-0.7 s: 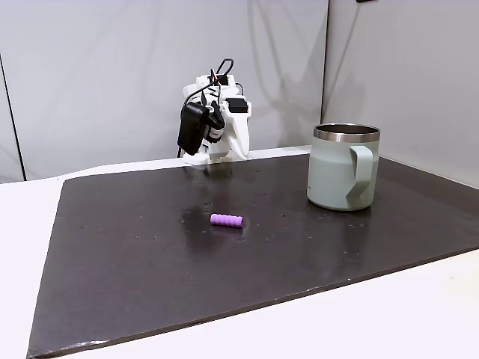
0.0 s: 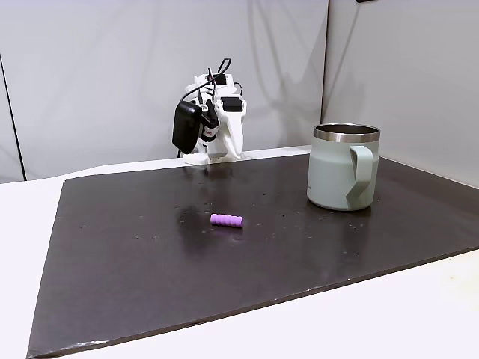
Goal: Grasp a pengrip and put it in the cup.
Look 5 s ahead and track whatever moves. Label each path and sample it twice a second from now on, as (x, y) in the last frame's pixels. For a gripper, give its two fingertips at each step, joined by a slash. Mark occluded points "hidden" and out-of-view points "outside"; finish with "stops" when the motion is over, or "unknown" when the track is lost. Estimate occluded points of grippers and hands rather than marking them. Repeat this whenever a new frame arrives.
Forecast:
purple pen grip: (227, 221) (227, 221) (227, 221) (227, 221) (227, 221) (227, 221) (227, 219) (228, 216) (232, 196) (272, 132) (324, 95)
white robot gripper: (239, 154)/(238, 157) (222, 136)/(222, 139) (204, 119)/(206, 122) (220, 155)/(223, 154) (231, 188)/(236, 183) (225, 210)/(231, 202) (220, 219)/(225, 210) (222, 219)/(225, 213) (227, 199)/(229, 195) (268, 134)/(267, 132) (322, 96)/(318, 96)

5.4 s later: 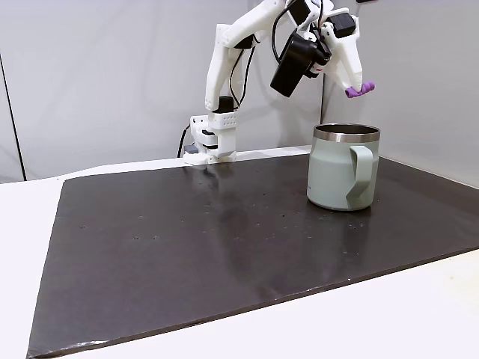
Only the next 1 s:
white robot gripper: (359, 91)/(354, 93) (356, 91)/(347, 97) (367, 83)/(347, 101)

